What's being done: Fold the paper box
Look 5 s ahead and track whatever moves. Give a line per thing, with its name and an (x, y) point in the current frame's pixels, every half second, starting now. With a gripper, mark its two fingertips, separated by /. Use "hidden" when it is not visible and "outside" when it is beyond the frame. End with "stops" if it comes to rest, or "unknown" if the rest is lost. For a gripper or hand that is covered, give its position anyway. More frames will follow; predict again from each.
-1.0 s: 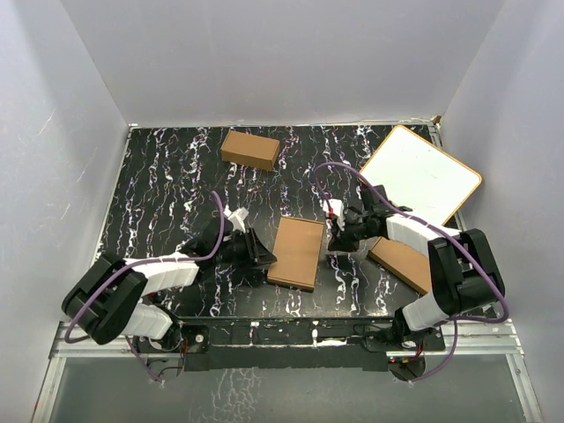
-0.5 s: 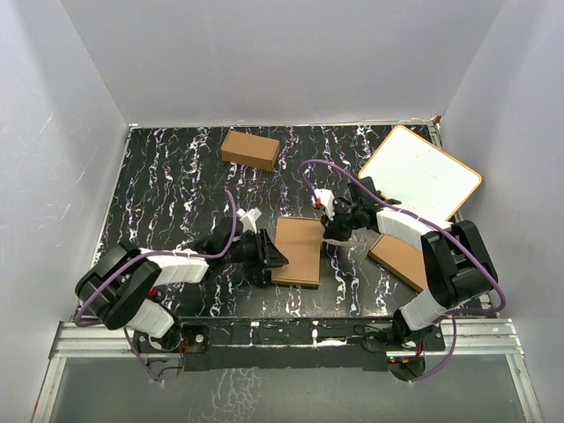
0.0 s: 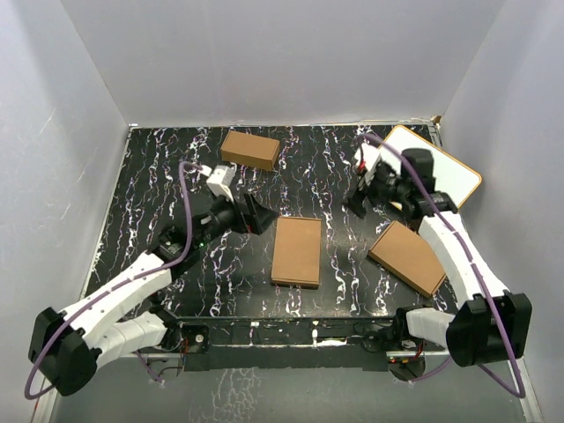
robot's left gripper: (254, 207)/(278, 211) (232, 156)/(263, 161) (226, 154)/(257, 159) (219, 161)/(249, 167) (221, 166)/(250, 171) stops
robot's right gripper: (339, 201)/(355, 174) (356, 132)/(386, 111) (359, 130)/(389, 111) (371, 127)/(400, 111) (377, 126)/(409, 110) (378, 125)/(410, 109) (378, 124)/(410, 109) (379, 124)/(411, 109) (379, 123)/(411, 109) stops

